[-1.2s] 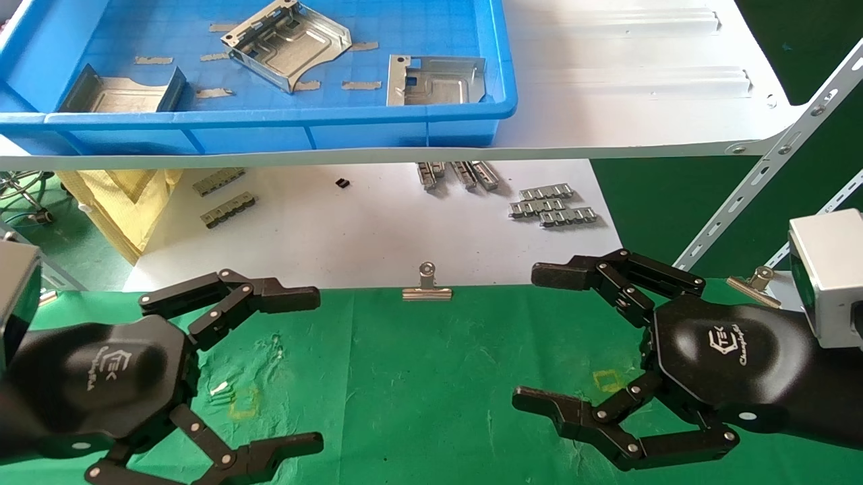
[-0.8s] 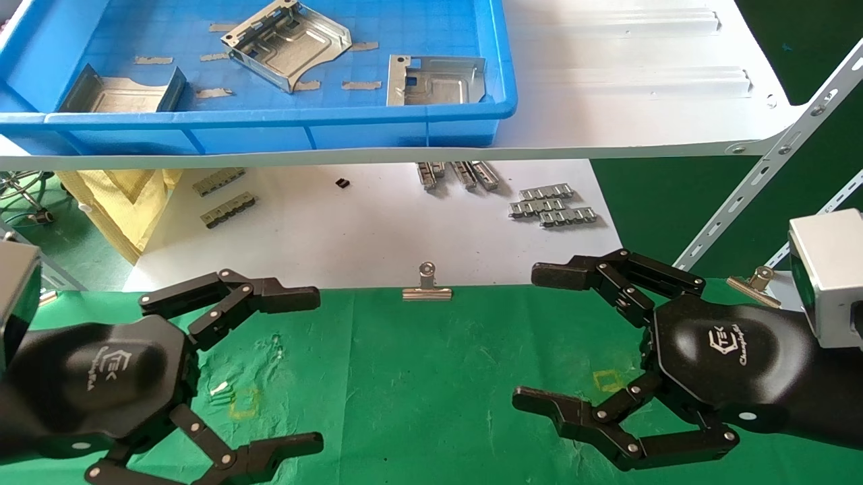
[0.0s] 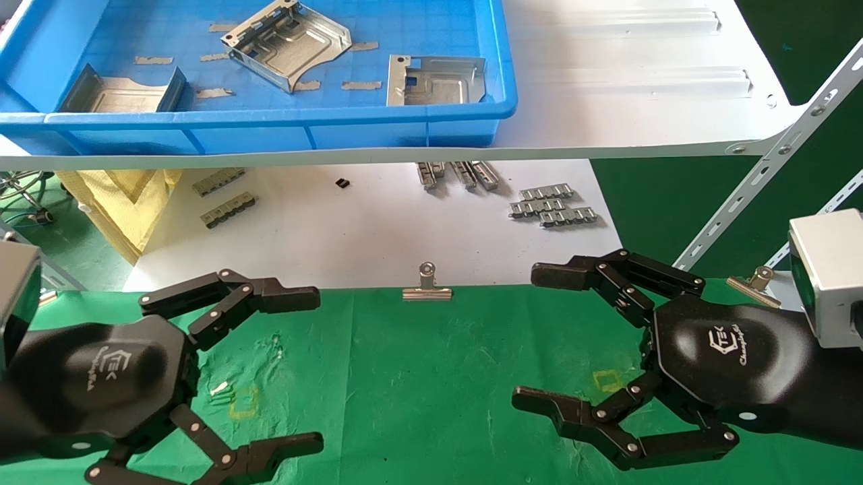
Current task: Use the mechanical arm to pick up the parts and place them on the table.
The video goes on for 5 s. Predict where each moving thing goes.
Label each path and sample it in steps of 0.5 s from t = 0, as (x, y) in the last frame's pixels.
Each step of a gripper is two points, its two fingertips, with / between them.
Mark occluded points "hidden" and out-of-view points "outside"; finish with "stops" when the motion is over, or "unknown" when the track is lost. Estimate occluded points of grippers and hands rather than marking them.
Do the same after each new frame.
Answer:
silver sheet-metal bracket: (287, 43) (287, 43) (287, 43) (287, 43) (287, 43) (287, 43) (287, 43) (287, 43) (297, 34) (328, 37) (357, 96)
robot's left gripper: (318, 424)/(315, 305) (318, 424)/(315, 305) (318, 424)/(315, 305) (320, 395)/(314, 280) (331, 106)/(298, 38) outside (302, 6)/outside (288, 15)/outside (285, 5)/outside outside (359, 31)/(354, 18)
robot's right gripper: (522, 394)/(531, 271) (515, 382)/(524, 277) (504, 354)/(510, 296) (502, 331)/(503, 315) (502, 326)/(502, 320) (502, 326)/(502, 320) (502, 326)/(502, 320) (502, 326)/(502, 320) (502, 334)/(504, 312) (506, 360)/(512, 292) (517, 386)/(526, 276)

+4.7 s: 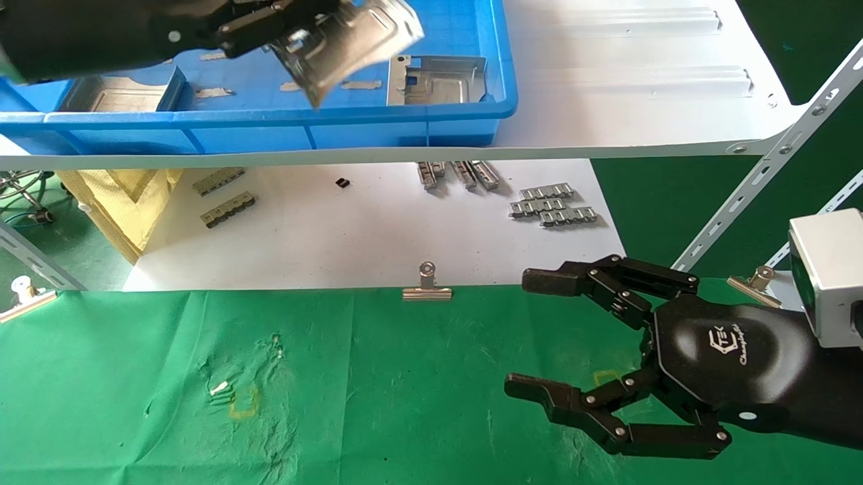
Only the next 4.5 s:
silver sheet-metal bracket: (345, 42) (364, 132) (311, 247) (258, 361) (238, 404) (240, 400) stops
robot's left gripper: outside (352, 96)/(349, 82) (291, 305)/(292, 294) (264, 364)/(266, 354) (260, 357)/(262, 346) (272, 327)/(269, 300) (271, 334)/(264, 282) (292, 340)/(282, 273) (309, 346)/(297, 270) (317, 368)/(307, 277)
robot's right gripper: (510, 372)/(518, 284) (521, 391)/(530, 273) stops

